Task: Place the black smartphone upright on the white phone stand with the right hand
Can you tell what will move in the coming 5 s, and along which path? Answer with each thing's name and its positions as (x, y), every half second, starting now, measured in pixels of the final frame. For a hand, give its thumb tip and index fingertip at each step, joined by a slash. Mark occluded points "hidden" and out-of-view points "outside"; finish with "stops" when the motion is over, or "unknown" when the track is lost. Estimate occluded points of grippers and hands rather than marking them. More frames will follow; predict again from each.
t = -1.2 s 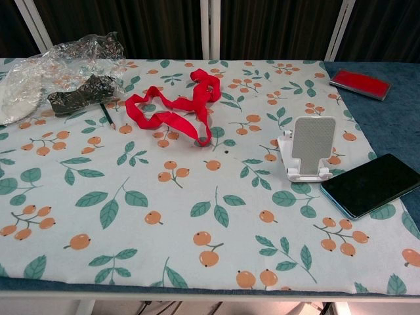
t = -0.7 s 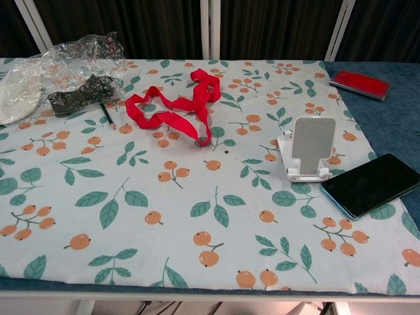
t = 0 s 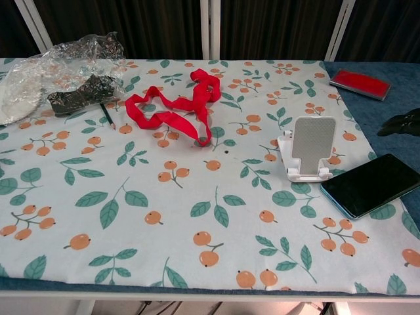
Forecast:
black smartphone: (372, 184) (372, 184) (372, 184) (372, 184) (372, 184) (371, 181) (371, 174) (372, 169) (358, 134) (338, 106) (320, 100)
right robot hand: (419, 180)/(377, 135) (415, 194)/(353, 144) (408, 206)/(346, 157) (402, 201)/(353, 166) (399, 198)/(354, 167) (399, 194)/(355, 162) (399, 188)/(356, 154) (402, 183)/(357, 147) (390, 135)/(336, 107) (366, 100)/(309, 89) (344, 94)/(288, 102)

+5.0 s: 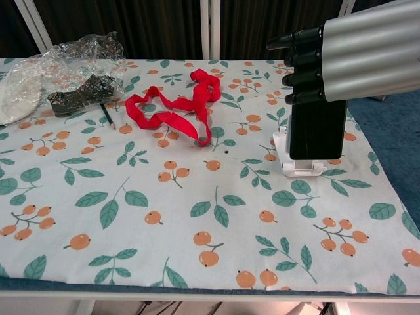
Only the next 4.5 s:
black smartphone: (320, 100) (319, 88) (317, 102) (316, 113) stops
right robot hand: (344, 94)/(288, 102) (343, 87)/(287, 94) (341, 104)/(286, 109) (340, 116)/(286, 119) (338, 118)/(284, 120) (336, 118)/(282, 120) (337, 121)/(277, 124) (341, 121)/(268, 126) (344, 118)/(269, 121) outside

